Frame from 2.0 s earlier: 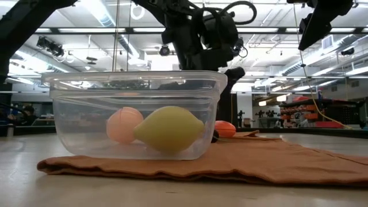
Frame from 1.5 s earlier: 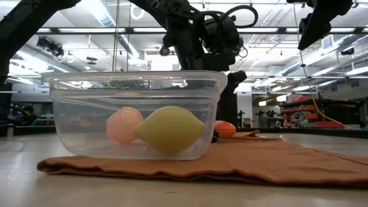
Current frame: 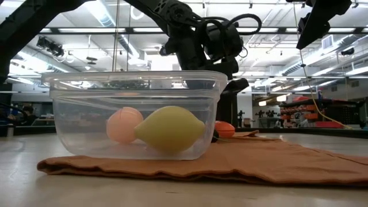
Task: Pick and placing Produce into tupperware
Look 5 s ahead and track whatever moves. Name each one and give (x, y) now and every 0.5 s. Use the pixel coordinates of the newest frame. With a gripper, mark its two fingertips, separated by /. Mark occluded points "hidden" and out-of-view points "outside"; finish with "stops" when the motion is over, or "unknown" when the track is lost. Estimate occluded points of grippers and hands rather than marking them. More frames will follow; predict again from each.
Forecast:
orange toy carrot: (216, 129) (219, 113) (220, 76) (199, 67) (183, 60) (181, 58) (175, 65) (148, 104) (138, 119) (132, 129) (133, 129)
robot's left gripper: (228, 131)/(212, 137) (232, 114)/(218, 120) (230, 79)/(215, 81) (200, 80)/(185, 77) (188, 73)/(172, 64) (183, 71)/(172, 59) (179, 81)/(167, 69) (150, 122)/(135, 117) (152, 125)/(136, 119) (160, 110)/(141, 100) (192, 70)/(187, 64)

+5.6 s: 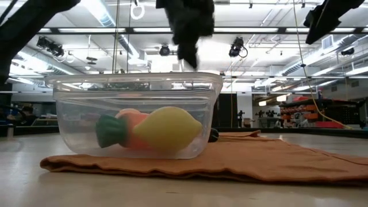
robot's left gripper: (194, 70)/(194, 65) outside outside outside outside (157, 17)/(157, 12) (158, 33)/(158, 28) (156, 37)/(156, 32) stops
robot's right gripper: (319, 30)/(309, 42) (321, 28)/(310, 39) (319, 27)/(310, 38) (315, 23)/(307, 36) (312, 23)/(304, 35) (264, 41)/(263, 49) (240, 89)/(239, 93) (248, 121)/(247, 122) (241, 106)/(240, 113) (233, 114)/(238, 118) (237, 120)/(241, 125)

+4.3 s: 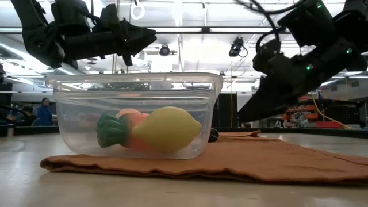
dark toy cherry: (212, 136) (212, 136) (212, 136) (212, 135) (213, 135) (213, 135) (212, 135) (213, 135) (217, 136) (221, 125) (224, 114)
robot's right gripper: (236, 116)/(237, 120) (236, 118)/(241, 123) (233, 114)/(233, 120) (236, 136)/(235, 139) (228, 124)/(223, 126) (219, 128)/(213, 128) (208, 134)/(203, 132) (208, 135)/(204, 133) (209, 137)/(206, 136) (210, 139)/(208, 138) (212, 130)/(210, 129)

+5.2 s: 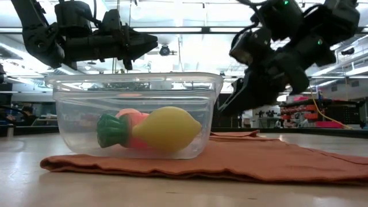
dark toy cherry: (225, 109) (222, 56) (208, 8) hidden hidden hidden (117, 29) (128, 56) (139, 86) hidden hidden
robot's right gripper: (218, 116)/(216, 116) (216, 58)/(213, 62) outside/(200, 6) outside outside outside (114, 33)/(108, 35) (134, 47)/(126, 51) (146, 100)/(139, 101) (139, 111)/(132, 111) (139, 114)/(132, 113)

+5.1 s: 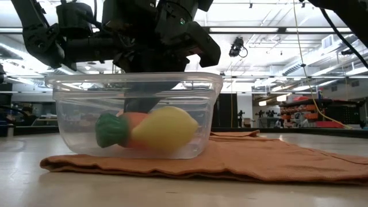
robot's right gripper: (139, 114)/(132, 113) (138, 113)/(132, 112) (133, 112)/(129, 112) (133, 112)/(130, 113) (134, 112)/(130, 112) (158, 67)/(152, 71) outside (298, 0)/(298, 0) (300, 37)/(300, 37) (290, 53)/(290, 53) (290, 36)/(290, 36)

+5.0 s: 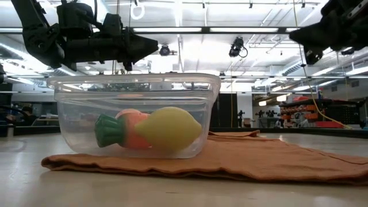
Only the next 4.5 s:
robot's left gripper: (158, 47)/(158, 43) (158, 48)/(158, 44) (158, 48)/(158, 44) (155, 35)/(155, 31) (127, 15)/(127, 13) (120, 29)/(120, 28) (115, 37)/(115, 37) (98, 3)/(98, 3) outside outside
robot's right gripper: (290, 36)/(290, 36) (286, 44)/(286, 44) (284, 48)/(284, 48) (284, 53)/(284, 53) (284, 55)/(284, 55) stops

